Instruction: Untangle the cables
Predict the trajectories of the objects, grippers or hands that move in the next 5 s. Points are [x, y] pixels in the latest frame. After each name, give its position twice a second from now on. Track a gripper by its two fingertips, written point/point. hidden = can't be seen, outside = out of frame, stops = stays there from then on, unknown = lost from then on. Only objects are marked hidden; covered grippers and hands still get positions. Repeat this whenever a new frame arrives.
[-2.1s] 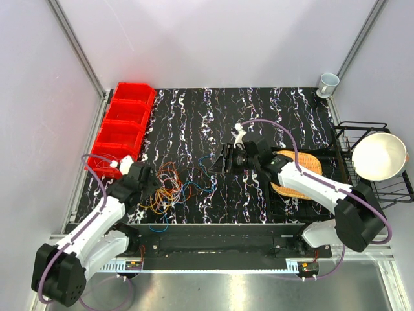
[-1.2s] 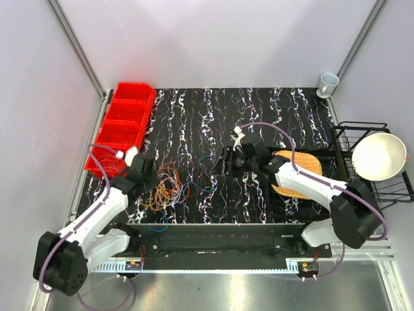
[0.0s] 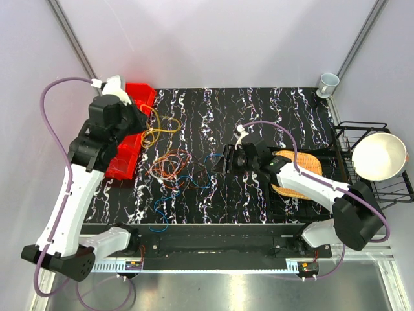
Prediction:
yellow cable: [158, 130] [135, 128] [132, 127] [119, 116] [112, 108] [112, 120] [114, 129] [117, 130] [117, 130] [118, 132] [117, 134]
robot's left gripper: [147, 116]/[147, 116] [138, 112]/[138, 112] [133, 117]/[133, 117] [109, 84]/[109, 84] [98, 72]/[98, 72] [104, 102]/[104, 102] [107, 112]/[107, 112] [114, 110]/[114, 110] [115, 116]/[115, 116] [118, 116]/[118, 116] [107, 123]/[119, 114]
robot's right gripper: [213, 170]/[221, 171] [234, 165]/[247, 167] [256, 165]/[276, 169] [251, 170]/[273, 172] [249, 170]/[271, 172] stops

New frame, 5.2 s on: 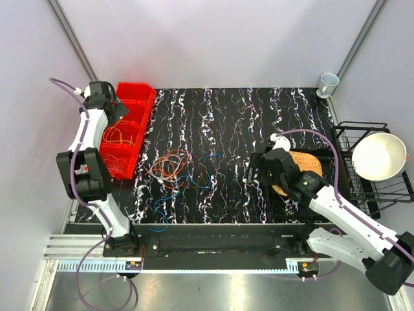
blue cable: [183, 191] [183, 191] [183, 191] [183, 191] [183, 191] [183, 191] [183, 191] [184, 193] [198, 166] [190, 161] [193, 184]
thin brown cable: [196, 173] [196, 173] [196, 173] [196, 173] [196, 173] [196, 173] [196, 173] [196, 173] [197, 152] [201, 130] [199, 129]
robot's left gripper: [106, 129]/[123, 115] [106, 118]/[124, 105] [128, 141]/[149, 131] [150, 185]/[171, 181] [154, 198]/[174, 193] [159, 199]/[178, 196] [165, 194]/[186, 195] [176, 198]/[181, 199] [194, 156]/[194, 156] [188, 151]/[188, 151] [194, 166]/[194, 166]
robot's right gripper: [247, 172]/[268, 173] [247, 172]/[268, 173] [246, 173]/[267, 174] [245, 175]/[266, 175] [244, 177]/[265, 177] [244, 177]/[265, 177] [243, 178]/[264, 177] [243, 178]/[264, 178] [242, 178]/[263, 178] [241, 174]/[262, 174] [234, 172]/[251, 169]

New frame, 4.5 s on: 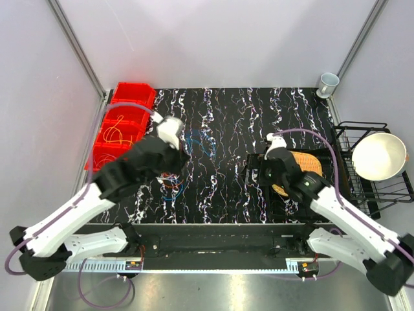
blue cable: [189, 161] [193, 186] [198, 180] [198, 181] [199, 180] [202, 182] [206, 174] [206, 175] [206, 175] [195, 174] [179, 184]
robot's left gripper: [190, 156]/[190, 156] [194, 166]/[194, 166] [199, 165]/[199, 165] [199, 166]/[199, 166] [199, 163]/[211, 170] [180, 158]/[199, 167] [188, 160]/[203, 167] [196, 157]/[209, 163] [206, 157]/[206, 157] [198, 147]/[198, 147] [191, 124]/[191, 124]
robot's right gripper: [241, 174]/[261, 173] [232, 172]/[250, 169] [218, 172]/[232, 168] [212, 167]/[221, 164] [212, 164]/[212, 164] [215, 162]/[215, 162] [215, 165]/[215, 165] [216, 167]/[216, 167] [216, 169]/[216, 169] [214, 162]/[214, 162] [208, 172]/[222, 170]

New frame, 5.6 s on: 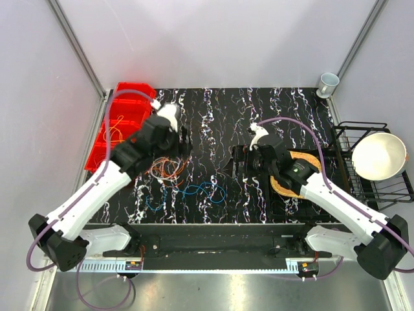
blue cable: [188, 194] [188, 194] [188, 194] [188, 194] [191, 172] [194, 134] [161, 102] [143, 91] [138, 93] [135, 102] [132, 109]
robot's left gripper: [175, 145]/[192, 147] [183, 183]/[200, 187] [186, 187]/[203, 193] [189, 188]/[201, 192] [193, 192]/[193, 192] [187, 135]/[187, 135] [156, 90]/[156, 90] [144, 80]/[144, 80] [133, 84]/[133, 84] [131, 100]/[131, 100] [123, 111]/[123, 111]
robot's right gripper: [224, 170]/[242, 167] [226, 172]/[245, 170] [228, 174]/[247, 172] [227, 176]/[247, 174] [228, 178]/[247, 175] [234, 173]/[254, 171] [235, 175]/[256, 173] [235, 176]/[255, 174] [234, 178]/[254, 175] stops

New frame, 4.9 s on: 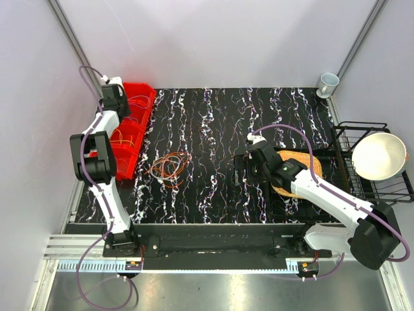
orange cable: [170, 168] [170, 168] [170, 168] [170, 168] [170, 168] [170, 168] [170, 168] [170, 168] [174, 163] [182, 143] [185, 164]
robot's left gripper: [125, 111]/[125, 111] [114, 112]/[116, 111] [109, 102]/[124, 99] [124, 93]/[143, 87] [134, 131]/[150, 122] [136, 172]/[154, 162] [141, 174]/[158, 162] [147, 173]/[157, 166] [153, 147]/[153, 147] [171, 122]/[171, 122] [178, 154]/[178, 154]
robot's right gripper: [233, 179]/[253, 176] [233, 179]/[253, 176] [233, 179]/[253, 176] [233, 179]/[253, 177] [233, 179]/[252, 176] [232, 180]/[252, 177] [232, 181]/[252, 179] [232, 182]/[252, 179] [232, 183]/[252, 180] [230, 177]/[249, 175] [217, 174]/[232, 172]

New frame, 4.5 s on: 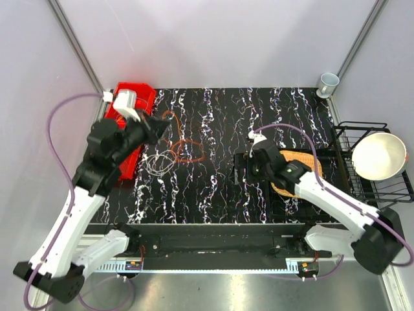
orange cable: [182, 143] [186, 164] [183, 172] [182, 179] [182, 179] [182, 179] [182, 181] [182, 182] [183, 183] [184, 184] [187, 184]
robot's left gripper: [171, 122]/[171, 122] [178, 154]/[178, 154] [174, 172]/[174, 172] [177, 174]/[177, 174] [176, 175]/[176, 175] [176, 175]/[176, 175] [176, 175]/[176, 175] [176, 174]/[176, 174] [175, 174]/[175, 174] [175, 174]/[175, 174] [168, 172]/[180, 169]
robot's right gripper: [230, 177]/[249, 175] [217, 175]/[232, 172] [207, 176]/[224, 179] [192, 178]/[208, 179] [182, 168]/[199, 168] [174, 158]/[186, 157] [178, 171]/[188, 172] [180, 179]/[190, 179] [175, 187]/[187, 183] [182, 187]/[184, 187] [184, 186]/[184, 186]

